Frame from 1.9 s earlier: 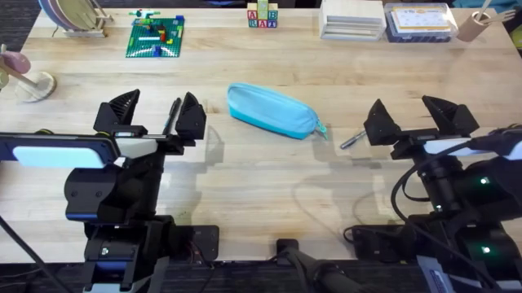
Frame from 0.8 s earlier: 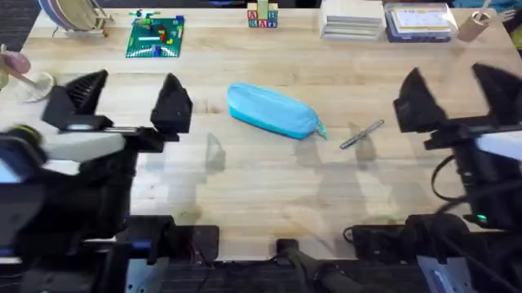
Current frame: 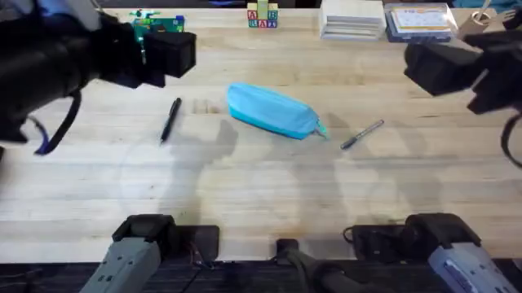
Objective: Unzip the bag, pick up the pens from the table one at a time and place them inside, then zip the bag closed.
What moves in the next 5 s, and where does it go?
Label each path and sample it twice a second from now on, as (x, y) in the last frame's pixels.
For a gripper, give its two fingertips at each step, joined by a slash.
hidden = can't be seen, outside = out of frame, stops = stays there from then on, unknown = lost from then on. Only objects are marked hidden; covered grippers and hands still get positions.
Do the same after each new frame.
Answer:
robot's left gripper: (121, 20)/(182, 36) (170, 39)/(216, 53) (177, 49)/(219, 61) (177, 49)/(220, 61) (178, 42)/(217, 62) (201, 37)/(226, 61) (203, 28)/(225, 53) (219, 38)/(230, 71) (226, 50)/(235, 79) (238, 80)/(241, 112) (240, 77)/(243, 109)
robot's right gripper: (413, 39)/(467, 33) (366, 54)/(403, 50) (364, 58)/(401, 54) stops

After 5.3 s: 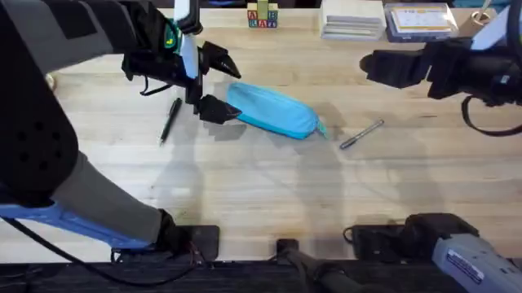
robot's left gripper: (241, 76)/(244, 109) (242, 91)/(242, 91) stops
robot's right gripper: (364, 58)/(400, 54) (364, 58)/(400, 54) (358, 110)/(393, 95) (344, 133)/(368, 117) (333, 134)/(351, 115) (326, 133)/(343, 115) (324, 133)/(337, 110) (320, 136)/(331, 114) (311, 141)/(321, 118) (314, 134)/(318, 123) (315, 130)/(317, 126)

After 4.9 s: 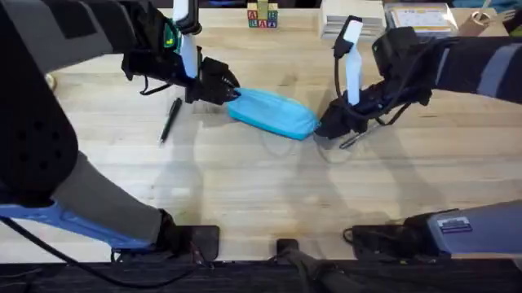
robot's right gripper: (315, 130)/(317, 126) (316, 128)/(316, 128) (317, 125)/(317, 125) (321, 114)/(321, 114) (320, 106)/(320, 106) (303, 101)/(303, 101) (286, 95)/(286, 95) (279, 93)/(279, 93) (259, 90)/(259, 90) (238, 97)/(238, 97) (236, 95)/(236, 95)

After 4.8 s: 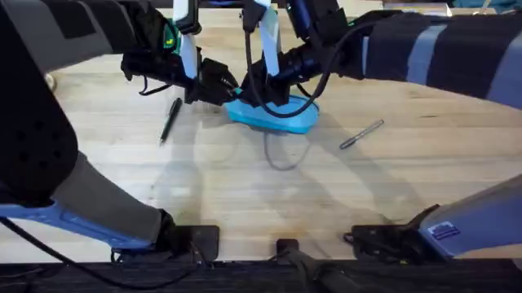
robot's left gripper: (242, 92)/(242, 92) (242, 92)/(242, 92) (242, 92)/(242, 92) (242, 92)/(242, 92) (241, 76)/(244, 108) (217, 63)/(224, 103) (194, 73)/(214, 112) stops
robot's right gripper: (236, 95)/(236, 94) (236, 95)/(236, 94) (226, 114)/(232, 79) (259, 94)/(276, 52) (305, 90)/(331, 43) (328, 102)/(355, 57) (353, 78)/(353, 78) (346, 83)/(346, 83) (334, 87)/(334, 87) (329, 90)/(329, 90) (319, 102)/(319, 102)

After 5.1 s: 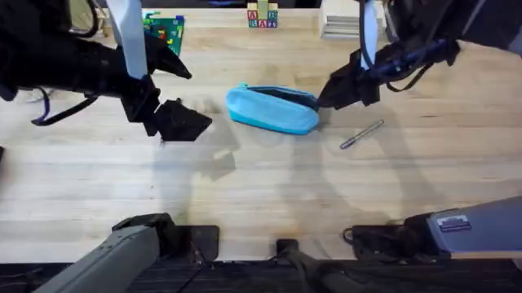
robot's right gripper: (316, 102)/(316, 102) (306, 97)/(306, 97) (298, 105)/(298, 105) (297, 109)/(298, 103) (295, 120)/(299, 93) (292, 80)/(309, 61) (351, 61)/(395, 52) (394, 83)/(449, 94) (398, 96)/(442, 129) (373, 122)/(403, 154) (356, 130)/(379, 157)

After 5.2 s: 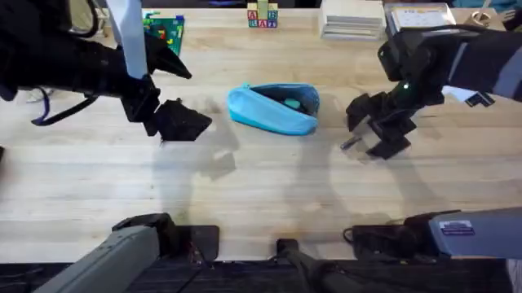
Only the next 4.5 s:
silver pen: (362, 134) (378, 113) (396, 86) (399, 57) (378, 50) (330, 65) (305, 77) (291, 84) (285, 89) (281, 92)
robot's right gripper: (356, 131)/(373, 150) (364, 138)/(364, 138) (397, 83)/(397, 83) (415, 53)/(415, 53) (370, 58)/(371, 58) (333, 68)/(333, 68) (305, 81)/(305, 80) (297, 99)/(297, 99) (292, 101)/(292, 100) (288, 100)/(288, 100)

